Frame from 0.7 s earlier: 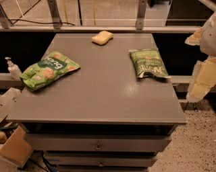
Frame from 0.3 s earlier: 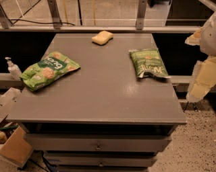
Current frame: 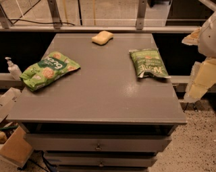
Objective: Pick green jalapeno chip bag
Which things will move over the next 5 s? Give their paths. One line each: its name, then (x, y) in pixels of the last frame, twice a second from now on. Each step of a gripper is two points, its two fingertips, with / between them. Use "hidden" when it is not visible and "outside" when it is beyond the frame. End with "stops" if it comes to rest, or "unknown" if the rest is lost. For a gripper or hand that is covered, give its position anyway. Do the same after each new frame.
green Kettle jalapeno chip bag: (149, 63) (149, 63) (149, 63) (149, 63) (149, 63) (149, 63) (149, 61) (149, 57) (150, 56) stops
robot gripper: (182, 42)/(189, 101) (171, 44)/(175, 99) (160, 43)/(161, 93) (153, 42)/(151, 86) (152, 42)/(147, 82) (150, 42)/(144, 79) (148, 46)/(142, 74) (145, 54)/(142, 67) (144, 59)/(142, 63) (143, 59)/(142, 62) (141, 54)/(141, 57)

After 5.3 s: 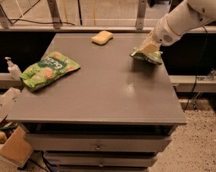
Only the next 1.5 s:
green Kettle jalapeno chip bag: (146, 55) (141, 52) (137, 49) (134, 48)
robot gripper: (139, 50)/(139, 52) (135, 38)/(136, 41) (132, 27)/(133, 31) (130, 21)/(132, 24)

